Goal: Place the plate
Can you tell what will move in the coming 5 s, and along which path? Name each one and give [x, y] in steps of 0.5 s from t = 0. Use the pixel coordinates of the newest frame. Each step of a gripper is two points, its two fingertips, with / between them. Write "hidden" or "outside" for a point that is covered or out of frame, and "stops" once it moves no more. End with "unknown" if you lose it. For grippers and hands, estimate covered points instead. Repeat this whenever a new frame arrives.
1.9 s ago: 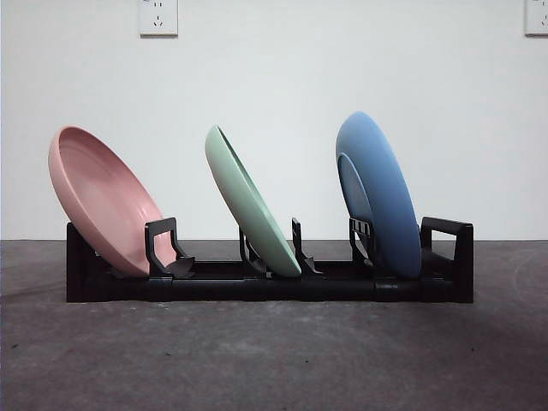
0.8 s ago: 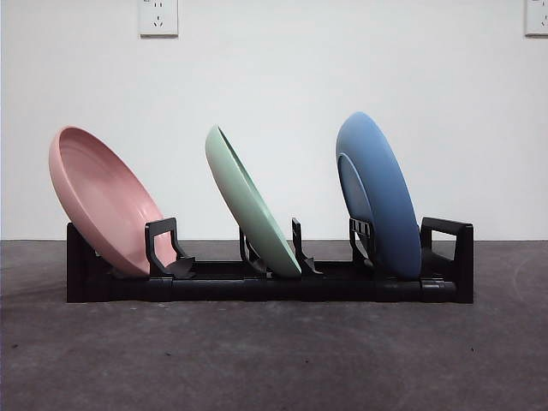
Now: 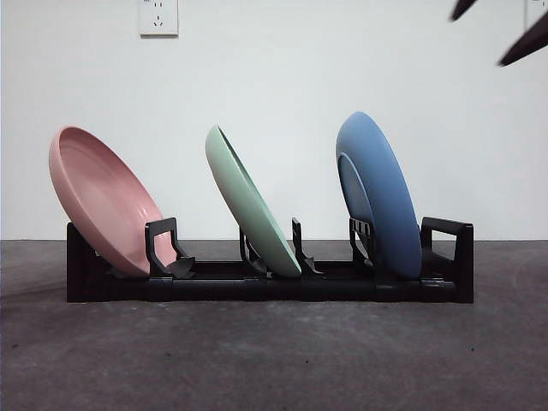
blue plate: [379, 195] [379, 195] [377, 193] [398, 77] [457, 25] [510, 53] [448, 137] [328, 246] [278, 321] [275, 340] [275, 340]
right gripper: [452, 20]/[500, 64] [350, 75]/[393, 108] [339, 115]/[355, 122] outside outside outside [422, 128]/[431, 116] [317, 230]/[325, 217] [242, 298]/[266, 286] [284, 150]/[334, 148] [501, 30]/[508, 24]

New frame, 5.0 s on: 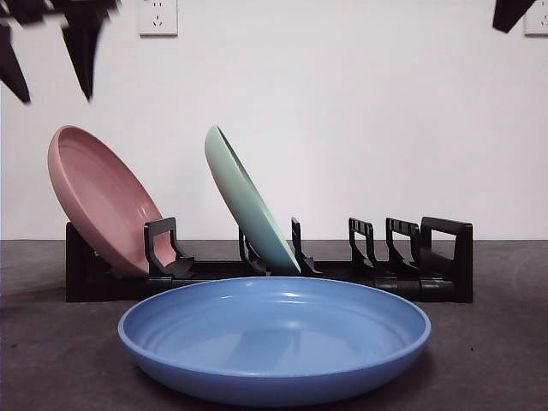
pink plate: [110, 203] [109, 203] [103, 194] [75, 87] [33, 54] [42, 145] [105, 199] [207, 279] [264, 317] [271, 320] [271, 320]
left gripper: [27, 104]/[89, 101] [45, 146]/[87, 150] [55, 139]/[66, 144] [8, 30]/[16, 34] outside outside [10, 190]/[23, 187] [81, 251]/[97, 251] [107, 306]/[162, 293] [22, 152]/[85, 135] outside
right gripper: [500, 31]/[507, 24] [527, 16]/[533, 13] [528, 17]/[534, 14] [532, 19]/[539, 16] [539, 22]/[545, 18] [540, 22]/[546, 19] [543, 23]/[546, 20] [545, 24]/[546, 21] [545, 24]/[546, 21] [544, 24]/[546, 21] [341, 3]/[377, 41]

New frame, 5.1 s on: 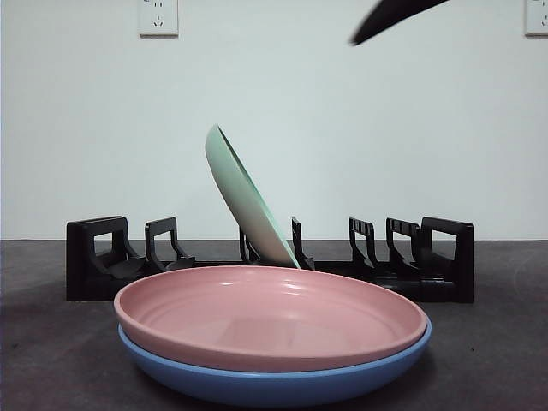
green plate: [251, 203] [251, 203] [250, 199] [257, 28] [284, 4] [277, 59] [288, 194] [285, 293] [274, 305] stops
right gripper: [313, 0]/[353, 44] [187, 89]/[234, 122] [203, 137]/[221, 136] outside outside [271, 37]/[278, 24] [310, 189]/[308, 168] [327, 299]/[312, 268] [352, 176]/[359, 158] [471, 93]/[491, 89] [545, 87]/[546, 85]

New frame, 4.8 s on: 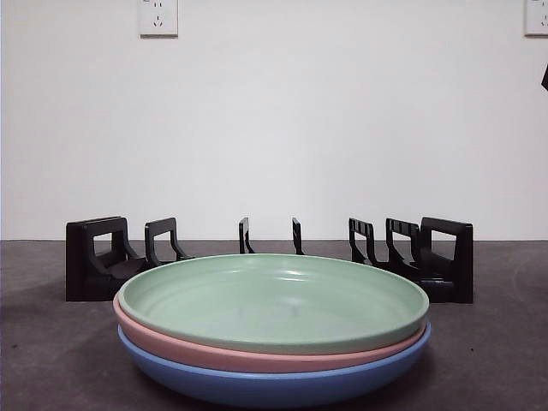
right gripper: [545, 87]/[546, 86] [546, 87]/[546, 85] [546, 86]/[546, 85] [546, 86]/[546, 85] [546, 86]/[546, 84] [546, 85]/[546, 83] [546, 65]/[546, 63] outside outside outside outside

